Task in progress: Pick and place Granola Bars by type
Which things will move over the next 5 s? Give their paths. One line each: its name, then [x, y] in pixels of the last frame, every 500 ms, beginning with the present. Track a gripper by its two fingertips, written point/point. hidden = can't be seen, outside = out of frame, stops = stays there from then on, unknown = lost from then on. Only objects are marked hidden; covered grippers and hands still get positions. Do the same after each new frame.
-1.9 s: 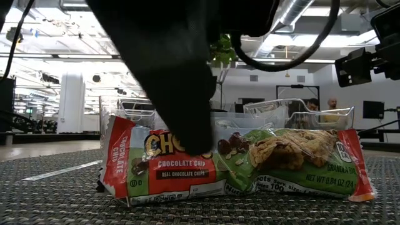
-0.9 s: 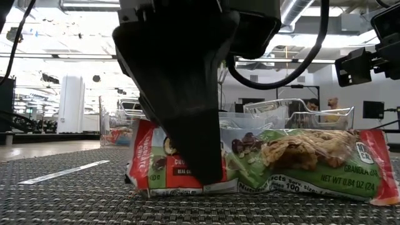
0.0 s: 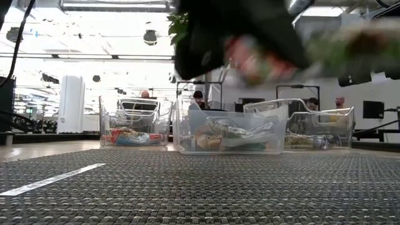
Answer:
green and red chocolate chip granola bar: [334, 52] hidden hidden hidden [161, 17] [122, 29] [122, 43] [130, 68] [133, 78] [133, 94] [130, 111]
robot's left gripper: [294, 86]/[301, 79] outside outside outside [155, 28]/[156, 25] [114, 40]/[113, 37] [117, 50]/[117, 48] [123, 79]/[125, 78] [127, 82]/[128, 82] [129, 99]/[131, 99] [118, 120]/[120, 120]

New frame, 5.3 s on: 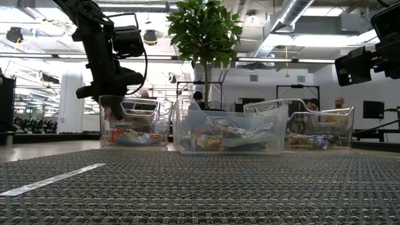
green and red chocolate chip granola bar: [129, 113] [128, 125] [129, 129] stops
robot's left gripper: [118, 120]/[120, 120] [115, 120]/[122, 119] [118, 107]/[126, 105] [119, 70]/[120, 65] [112, 38]/[104, 26] [100, 27]/[85, 12] [102, 41]/[90, 31] [93, 44]/[76, 34] stops

